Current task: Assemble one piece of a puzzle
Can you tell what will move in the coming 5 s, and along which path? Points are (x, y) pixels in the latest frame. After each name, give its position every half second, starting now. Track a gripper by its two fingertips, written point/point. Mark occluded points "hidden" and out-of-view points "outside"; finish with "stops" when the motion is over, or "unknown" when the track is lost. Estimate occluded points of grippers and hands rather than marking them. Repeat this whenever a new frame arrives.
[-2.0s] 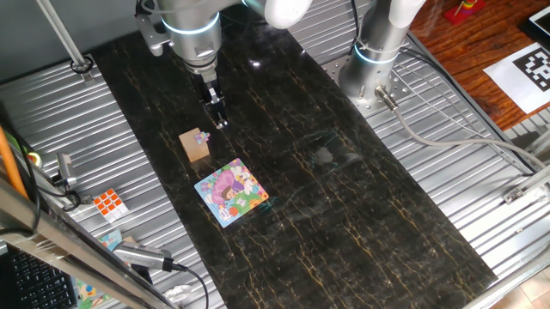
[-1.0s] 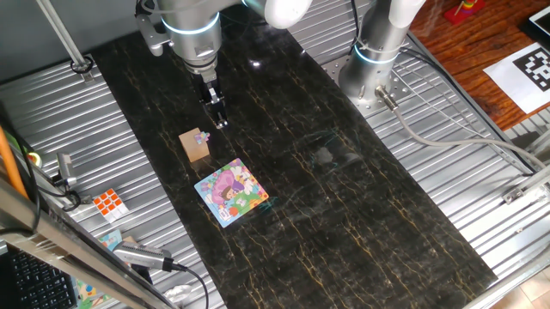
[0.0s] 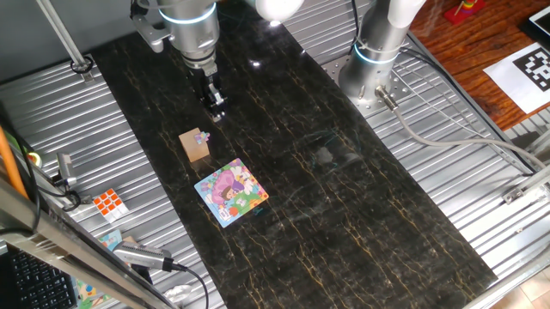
gripper: (216, 119)/(207, 109) (212, 115)/(211, 114) (211, 114)/(211, 114) (212, 114)/(212, 114) (211, 114)/(211, 114) (212, 114)/(212, 114) (211, 115)/(211, 115) (208, 122)/(204, 116) (201, 130)/(194, 120) (199, 137)/(193, 127) (201, 139)/(194, 129)

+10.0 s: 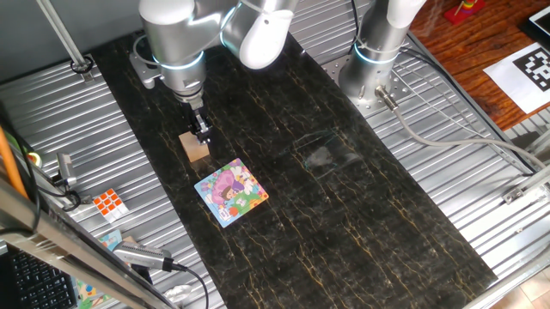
small purple jigsaw piece: (202, 137) (202, 137) (202, 137) (202, 137) (202, 136) (198, 138) (194, 149) (192, 173) (197, 178) (202, 182) (206, 185)
gripper: (203, 143)/(196, 133) (203, 143)/(196, 133) (202, 142)/(196, 133) (202, 141)/(198, 134) (201, 139)/(197, 133) (199, 141)/(194, 135) (194, 152)/(190, 146) (192, 171)/(187, 164) (194, 179)/(190, 172) (198, 185)/(194, 178) (201, 188)/(197, 181)

